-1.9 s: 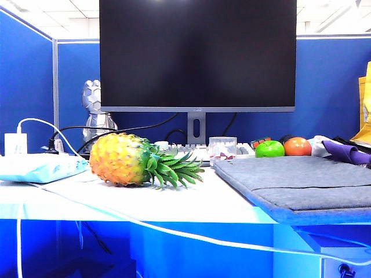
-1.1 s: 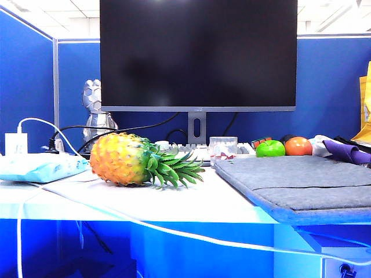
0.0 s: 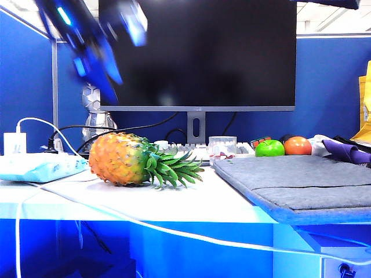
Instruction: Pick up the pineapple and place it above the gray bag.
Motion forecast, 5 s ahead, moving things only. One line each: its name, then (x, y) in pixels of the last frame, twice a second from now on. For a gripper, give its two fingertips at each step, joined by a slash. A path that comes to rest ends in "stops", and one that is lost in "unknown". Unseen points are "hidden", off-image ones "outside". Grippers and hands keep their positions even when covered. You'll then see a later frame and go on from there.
pineapple: (141, 161) (141, 161) (141, 161) (142, 160) (141, 159) (181, 107) (223, 65) (249, 74) (264, 106) (271, 118) (272, 123)
robot's left gripper: (121, 79)/(116, 100) (161, 105)/(150, 127) (162, 139)/(149, 158) (171, 154)/(157, 177) (171, 164)/(167, 173) (208, 127)/(211, 136) (228, 30)/(234, 29) (255, 49)/(261, 46) (268, 72)/(274, 71) (271, 90)/(277, 89) (276, 97)/(283, 96)
robot's right gripper: outside outside outside outside outside outside outside/(314, 7) outside/(323, 12) (292, 8)/(318, 37) (289, 18)/(315, 46) (288, 18)/(315, 46)

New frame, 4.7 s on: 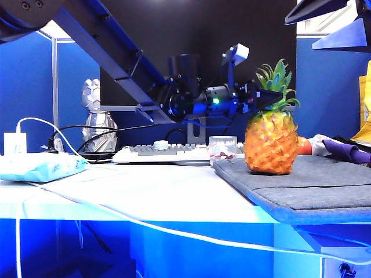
robot's left gripper: (274, 96)/(281, 95) (275, 100)/(282, 99) (272, 106)/(287, 103) (266, 109)/(284, 102) (262, 107)/(278, 97) (266, 109)/(280, 97) (262, 111)/(276, 102) (250, 109)/(265, 101) (258, 106)/(273, 96) (253, 104)/(270, 97) (240, 105)/(257, 97)
robot's right gripper: (288, 18)/(315, 46) (288, 18)/(315, 46) (288, 18)/(315, 46) (287, 15)/(312, 45) (286, 10)/(311, 40) outside/(308, 33) outside/(303, 23) outside/(302, 14) outside/(300, 10) outside/(298, 3) outside

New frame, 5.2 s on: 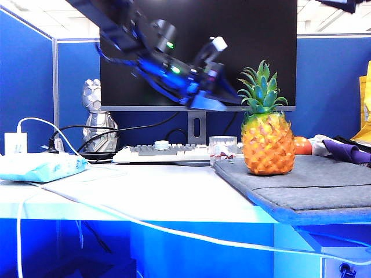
robot's left gripper: (225, 108)/(241, 100) (158, 61)/(176, 56) outside outside outside outside outside outside outside outside outside

